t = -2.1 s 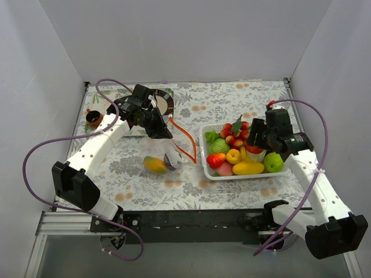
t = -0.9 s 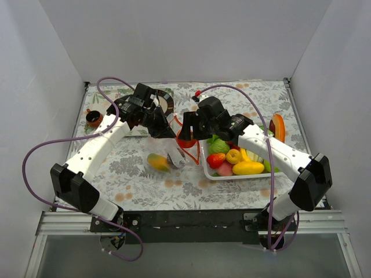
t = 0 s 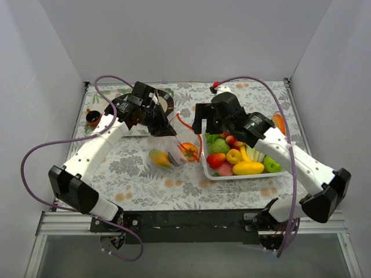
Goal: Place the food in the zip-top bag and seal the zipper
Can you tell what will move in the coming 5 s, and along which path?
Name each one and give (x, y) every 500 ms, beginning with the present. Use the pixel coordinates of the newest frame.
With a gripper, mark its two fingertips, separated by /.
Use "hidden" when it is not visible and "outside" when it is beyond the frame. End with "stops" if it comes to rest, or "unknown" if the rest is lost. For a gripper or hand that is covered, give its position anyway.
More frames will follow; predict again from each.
clear zip-top bag with orange zipper: (174, 145) (174, 144) (174, 144) (174, 144) (174, 144) (174, 144) (174, 144) (174, 144) (175, 142) (174, 133) (167, 134)
orange-red tomato: (188, 151) (188, 151) (188, 151) (188, 151) (187, 151) (187, 151) (187, 152) (187, 152) (186, 150) (181, 141) (167, 148)
small round yellow fruit: (234, 156) (234, 156) (234, 156) (235, 156) (228, 135) (191, 135) (187, 136) (188, 136) (185, 136) (167, 133) (154, 134)
green-orange mango: (160, 158) (160, 157) (161, 157) (161, 157) (159, 158) (159, 158) (159, 159) (159, 159) (162, 158) (178, 155) (159, 153)
dark purple fruit: (174, 158) (174, 157) (174, 156) (174, 156) (173, 156) (173, 156) (173, 156) (173, 156) (173, 155) (173, 146) (161, 142)
robot's left gripper: (175, 134)/(176, 134) (176, 133)/(177, 132) (176, 133)/(177, 132) (176, 133)/(177, 132) (177, 132)/(178, 132) (178, 133)/(179, 132) (178, 133)/(179, 132) (178, 133)/(179, 132) (176, 132)/(178, 132) (160, 132)/(161, 131) (155, 122)/(156, 121)
robot's right gripper: (194, 126)/(213, 125) (225, 149)/(246, 149) (228, 154)/(246, 155) (235, 153)/(241, 153) (228, 131)/(236, 131) (189, 132)/(198, 131) (185, 129)/(203, 128) (203, 138)/(214, 137) (199, 142)/(199, 142) (196, 123)/(196, 123) (189, 122)/(189, 122)

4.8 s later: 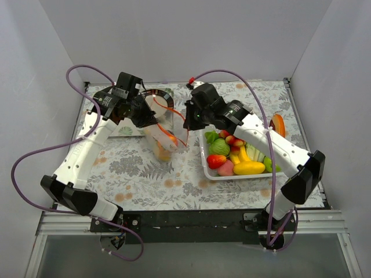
clear zip-top bag with orange zipper: (165, 129) (169, 140) (171, 140) stops
orange-red tomato: (168, 142) (166, 154) (167, 154) (167, 155) (167, 155) (167, 155) (167, 155) (168, 155) (167, 155) (167, 156) (169, 159)
small round yellow fruit: (152, 131) (157, 138) (157, 136) (157, 134) (157, 134) (157, 134) (157, 134) (157, 134) (157, 135) (154, 136) (152, 140)
bunch of red lychees with leaf: (235, 134) (235, 134) (235, 134) (235, 134) (235, 134) (236, 136) (227, 132) (217, 127) (202, 130) (194, 129) (193, 127)
green-orange mango: (162, 152) (157, 155) (156, 154) (156, 153) (156, 153) (156, 153) (156, 153) (156, 153) (156, 154) (154, 156) (156, 160)
robot's left gripper: (156, 122)/(157, 121) (158, 126)/(159, 126) (170, 132)/(171, 131) (171, 132)/(172, 131) (171, 132)/(172, 131) (171, 133)/(172, 132) (171, 133)/(172, 132) (172, 133)/(173, 132) (174, 133)/(175, 133) stops
robot's right gripper: (185, 125)/(185, 125) (197, 141)/(200, 141) (223, 122)/(239, 122) (238, 111)/(252, 113) (236, 118)/(245, 119) (238, 121)/(238, 121) (245, 113)/(245, 113) (235, 97)/(235, 97) (198, 108)/(198, 108) (194, 111)/(194, 111) (187, 109)/(187, 109)

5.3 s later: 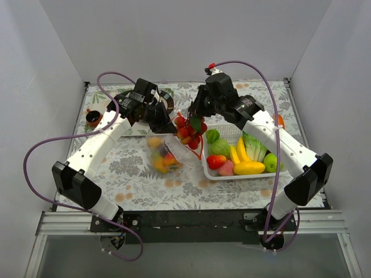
orange-red tomato: (171, 160) (173, 159) (175, 158) (181, 158) (180, 160) (178, 161) (179, 158) (180, 154) (172, 157) stops
small round yellow fruit: (154, 142) (159, 139) (164, 135) (159, 144) (154, 149) (153, 149) (150, 150) hidden hidden (157, 145) (155, 146)
bunch of red lychees with leaf: (190, 130) (190, 132) (191, 133) (187, 137) (185, 137) (184, 138) (179, 135) (174, 132) (169, 137) (170, 139) (170, 140)
green-orange mango: (158, 163) (162, 161) (166, 159) (168, 164) (166, 167) (164, 167) (170, 165) (179, 162) (170, 165) stops
robot's left gripper: (176, 132)/(177, 131) (178, 129)/(179, 128) (179, 126)/(180, 126) (179, 126)/(180, 126) (179, 127)/(180, 126) (178, 127)/(179, 126) (165, 132)/(166, 131) (155, 124)/(157, 123) (157, 133)/(158, 132) (160, 132)/(161, 131) (160, 131)/(161, 131)
robot's right gripper: (190, 109)/(190, 109) (196, 110)/(196, 110) (186, 112)/(186, 112) (176, 116)/(192, 113) (203, 119)/(217, 119) (199, 128)/(203, 127) (177, 119)/(177, 119) (193, 119)/(193, 119) (191, 121)/(196, 119) (169, 119)/(172, 118) (166, 126)/(171, 125)

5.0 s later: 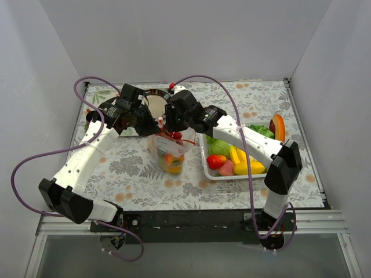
green-orange mango: (172, 166) (171, 167) (170, 167) (167, 169) (165, 170) (166, 170) (169, 169) (163, 170) stops
robot's right gripper: (166, 126)/(171, 125) (163, 125)/(169, 124) (164, 125)/(165, 125) (171, 123)/(171, 123) (171, 127)/(171, 127) (175, 124)/(175, 124) (174, 128)/(174, 128) (173, 131)/(173, 131) (176, 130)/(176, 130) (166, 125)/(172, 122) (182, 118)/(197, 114)

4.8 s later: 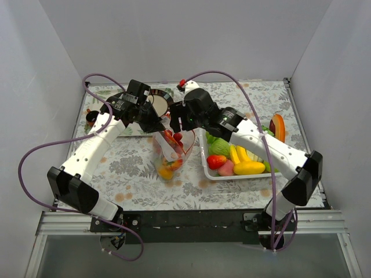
red-orange pepper: (216, 162) (216, 162) (216, 162) (216, 162) (217, 151) (218, 139) (208, 127) (190, 139) (189, 145) stops
robot's left gripper: (164, 129)/(165, 128) (164, 127)/(165, 126) (164, 126)/(165, 126) (170, 130)/(171, 129) stops
robot's right gripper: (171, 124)/(186, 119) (209, 142)/(225, 141) (212, 157)/(227, 165) (211, 155)/(223, 166) (212, 157)/(219, 164) (215, 146)/(223, 153) (205, 123)/(215, 126) (187, 138)/(197, 138) (182, 140)/(198, 137) (217, 129)/(235, 130) (258, 149)/(279, 157)

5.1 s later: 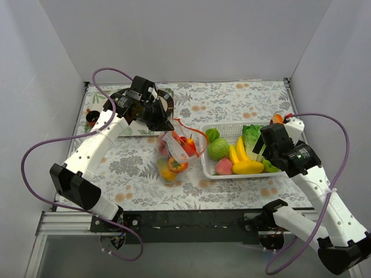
clear zip-top bag with orange zipper: (179, 149) (179, 149) (179, 149) (179, 149) (179, 149) (179, 149) (179, 149) (178, 150) (178, 150) (179, 149) (185, 144)
orange-red tomato: (178, 164) (178, 164) (178, 164) (178, 164) (178, 164) (179, 165) (178, 165) (178, 165) (178, 165) (180, 163) (191, 160)
bunch of red lychees with leaf: (173, 147) (173, 147) (173, 147) (173, 147) (173, 147) (173, 147) (173, 147) (173, 147) (172, 147) (173, 146) (180, 141)
red-orange pepper: (189, 147) (189, 147) (189, 147) (189, 147) (189, 147) (189, 147) (189, 148) (189, 148) (188, 147) (187, 144) (189, 137)
green apple: (272, 163) (272, 163) (271, 163) (244, 152) (216, 141) (190, 132) (191, 139) (192, 144) (191, 151) (191, 150) (192, 147)
green-orange mango: (166, 171) (166, 171) (166, 171) (166, 171) (166, 171) (166, 171) (166, 171) (166, 171) (166, 171) (170, 170) (188, 167)
robot's right gripper: (262, 148)/(283, 157) (270, 149)/(288, 160) (267, 154)/(282, 163) (267, 141)/(283, 150) (226, 118)/(242, 122) (179, 128)/(195, 127) (182, 138)/(198, 137) (181, 136)/(200, 134) (197, 133)/(212, 132) (197, 136)/(197, 136) (201, 131)/(201, 131)

